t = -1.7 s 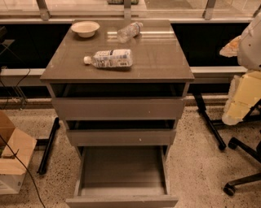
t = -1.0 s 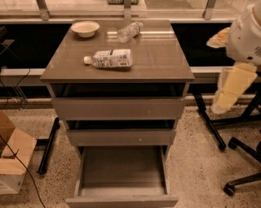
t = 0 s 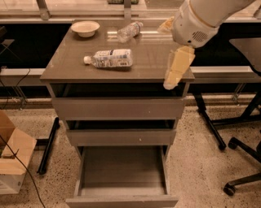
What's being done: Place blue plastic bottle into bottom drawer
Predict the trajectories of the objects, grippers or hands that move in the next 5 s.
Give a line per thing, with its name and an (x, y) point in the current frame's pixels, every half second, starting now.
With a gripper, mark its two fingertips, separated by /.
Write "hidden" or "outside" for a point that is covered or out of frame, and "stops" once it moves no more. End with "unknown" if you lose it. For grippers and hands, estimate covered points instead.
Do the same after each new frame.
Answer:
plastic bottle with blue and white label: (110, 58) (110, 58) (110, 58) (110, 58) (110, 58) (110, 58) (110, 58) (110, 59) (109, 58) (109, 52) (106, 35)
gripper with yellow fingers: (168, 87)/(159, 30) (159, 87)/(150, 32) (150, 87)/(142, 35) (135, 81)/(132, 34) (128, 74)/(124, 32) (124, 74)/(123, 37) (121, 74)/(121, 42) (119, 71)/(120, 48) (119, 69)/(120, 50) (121, 63)/(122, 43) (122, 52)/(124, 24)

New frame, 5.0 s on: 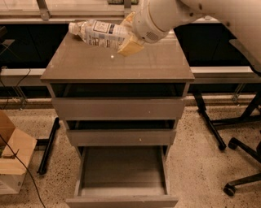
plastic bottle with blue and white label: (106, 35) (102, 79) (102, 118) (103, 142) (104, 143) (112, 153) (122, 162) (127, 170) (126, 173) stops
gripper with yellow fingers: (122, 52)/(124, 24) (119, 97)/(121, 66) (117, 134)/(119, 106) (116, 158)/(119, 133) (115, 158)/(118, 134) (121, 167)/(124, 145) (130, 175)/(134, 156) (136, 183)/(140, 164) (134, 186)/(138, 167) (130, 183)/(134, 167) (129, 182)/(134, 168)

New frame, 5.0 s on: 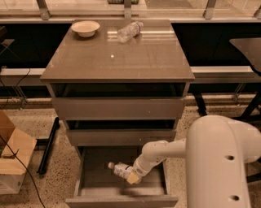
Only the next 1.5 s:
plastic bottle with blue and white label: (125, 172) (126, 177) (126, 180) (124, 183)
gripper with yellow fingers: (129, 182)/(134, 168) (129, 186)/(134, 173) (128, 189)/(134, 175) (125, 192)/(134, 175)

